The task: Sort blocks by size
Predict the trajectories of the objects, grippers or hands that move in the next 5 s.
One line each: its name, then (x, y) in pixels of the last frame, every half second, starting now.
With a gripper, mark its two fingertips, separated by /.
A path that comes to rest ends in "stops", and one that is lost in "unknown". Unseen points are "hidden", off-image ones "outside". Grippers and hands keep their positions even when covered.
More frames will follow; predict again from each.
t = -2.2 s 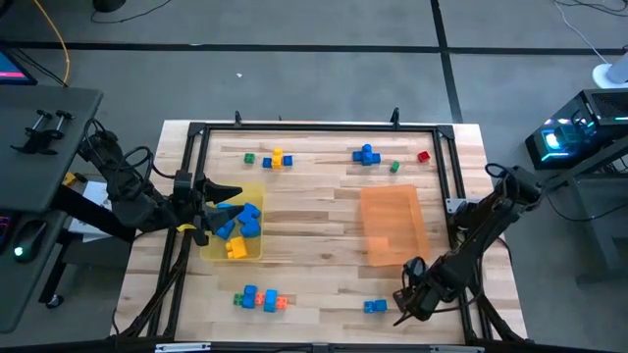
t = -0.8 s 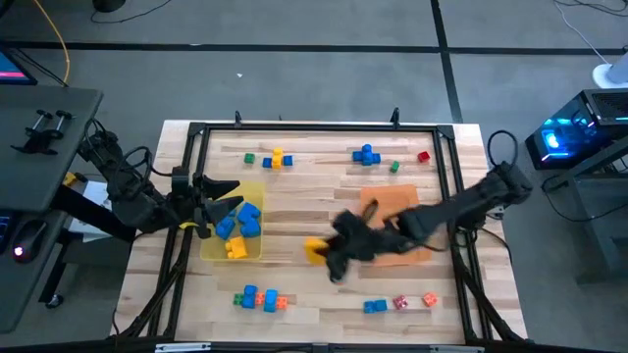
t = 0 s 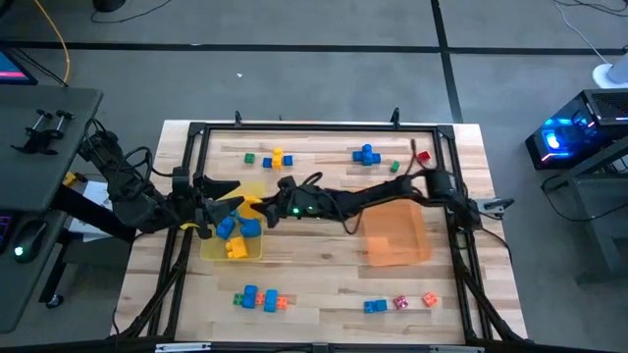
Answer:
large yellow block: (250, 207) (238, 216) (234, 221) (230, 224) stops
large yellow block: (277, 158) (277, 158) (277, 158) (277, 158) (277, 158) (277, 158) (261, 176) (244, 195) (231, 213) (233, 220) (234, 221)
robot's left gripper: (241, 183)/(244, 197) (241, 184)/(244, 198) (247, 152)/(254, 162) (280, 136)/(295, 136) (270, 150)/(286, 151) (270, 152)/(285, 152) (276, 147)/(280, 147) (254, 154)/(257, 156) (228, 199)/(232, 203) (246, 198)/(257, 210) (291, 155)/(296, 165)
robot's right gripper: (252, 203)/(255, 200) (234, 204)/(244, 195) (282, 168)/(289, 150) (347, 124)/(357, 110) (371, 138)/(382, 127) (376, 147)/(387, 137) (376, 146)/(388, 135) (373, 140)/(385, 132) (364, 149)/(376, 145) (359, 162)/(373, 162) (359, 159)/(377, 155)

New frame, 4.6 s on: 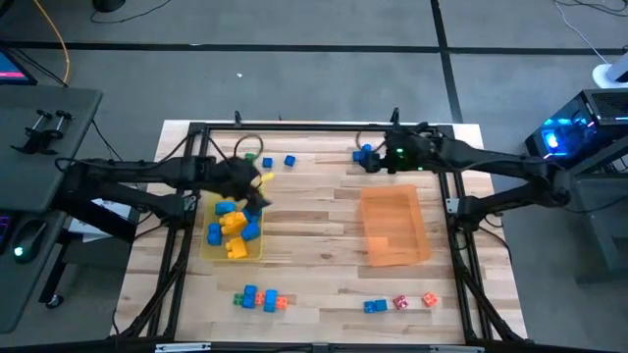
large yellow block: (231, 226) (231, 226) (231, 226) (231, 226) (231, 226) (231, 228) (230, 235) stops
large blue block: (367, 155) (367, 155) (367, 155) (316, 175) (270, 191) (248, 199) (249, 204) stops
robot's left gripper: (261, 191)/(270, 202) (291, 154)/(296, 163) (291, 150)/(296, 157) (259, 110)/(254, 119) (257, 113)/(253, 121) (256, 112)/(251, 120) (250, 120)/(240, 131) (269, 224)/(276, 227) (248, 289)/(267, 288) (240, 290)/(260, 289) (237, 290)/(257, 290)
robot's right gripper: (360, 162)/(376, 162) (358, 156)/(376, 151) (366, 159)/(373, 157) (336, 144)/(341, 141) (277, 197)/(280, 194) (246, 200)/(249, 195) (266, 195)/(270, 180) (349, 191)/(357, 177) (369, 207)/(379, 197) stops

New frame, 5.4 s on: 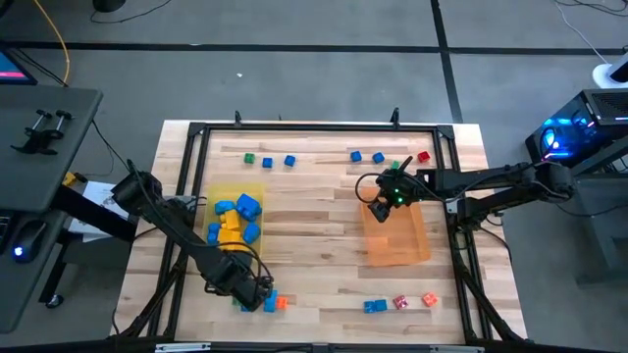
large blue block: (247, 301) (249, 304) (244, 302) (241, 300) (241, 300) (241, 300) (241, 300) hidden (245, 288) (241, 245) (240, 219)
small green studded block: (237, 299) (237, 299) (215, 310) (200, 318) stops
robot's left gripper: (237, 292)/(256, 293) (244, 298)/(259, 299) (245, 290)/(249, 291) (234, 242)/(234, 242) (232, 263)/(233, 265) (240, 281)/(239, 301) (249, 288)/(248, 311) (246, 288)/(245, 310) (245, 293)/(246, 300) (232, 202)/(236, 208) (222, 198)/(234, 210)

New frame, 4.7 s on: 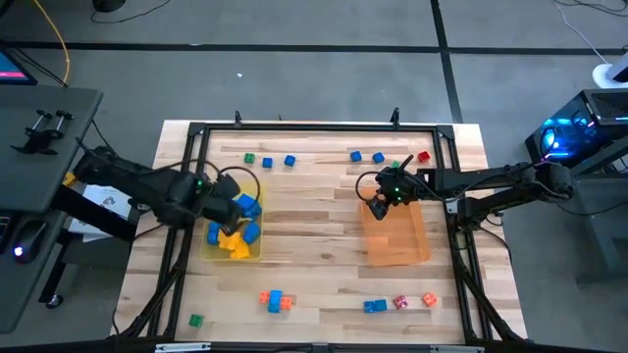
large yellow block: (229, 239) (227, 242) hidden (219, 248) stops
large blue block: (238, 216) (241, 222) (243, 227) (243, 227) (243, 227) (243, 227) (243, 227) hidden (243, 227) stops
large light blue block: (275, 301) (275, 301) (275, 301) (275, 301) (275, 301) (278, 304) (281, 306) (277, 244) (240, 213) (223, 211) (218, 211)
robot's left gripper: (227, 202)/(232, 208) (238, 209)/(251, 220) (254, 285)/(266, 297) (266, 287)/(283, 292) (268, 295)/(285, 299) (269, 301)/(286, 305) (275, 302)/(283, 304) (273, 254)/(276, 256) (230, 212)/(234, 214) (219, 203)/(233, 211) (239, 178)/(250, 187)
robot's right gripper: (366, 203)/(376, 193) (366, 203)/(376, 193) (367, 204)/(376, 194) (368, 205)/(377, 194) (370, 206)/(379, 194) (371, 207)/(379, 194) (371, 206)/(379, 194) (370, 206)/(379, 194) (370, 208)/(381, 198) (349, 207)/(355, 201) (387, 270)/(393, 253)

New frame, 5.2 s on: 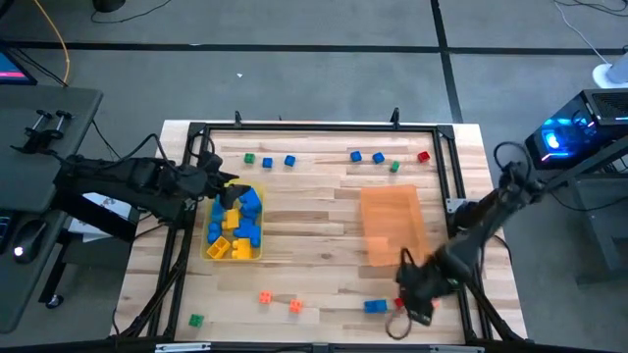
small orange block: (430, 299) hidden hidden hidden hidden hidden hidden (410, 238) stops
robot's right gripper: (418, 309)/(424, 290) (424, 308)/(440, 299) (424, 303)/(440, 294) (431, 306)/(438, 300) (405, 253)/(413, 247) (401, 207)/(417, 197) (387, 157)/(404, 156) (390, 162)/(407, 162) (392, 166)/(405, 168) stops

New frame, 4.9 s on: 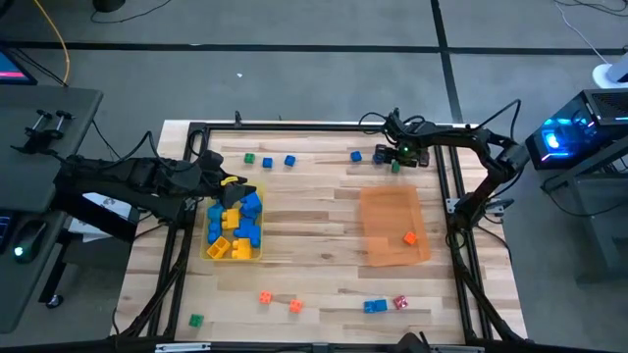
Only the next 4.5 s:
small green cube: (395, 168) (395, 169) hidden hidden (401, 229) stops
small light blue block: (381, 305) (381, 305) (381, 305) (381, 305) (381, 305) hidden hidden hidden hidden (388, 220)
robot's right gripper: (389, 163)/(401, 165) (393, 165)/(398, 165) (387, 198)/(391, 197) (383, 223)/(394, 213) (394, 306)/(390, 285) (380, 314)/(378, 292) (381, 316)/(379, 295) (393, 303)/(392, 293) (395, 228)/(400, 219) (359, 220)/(368, 201)

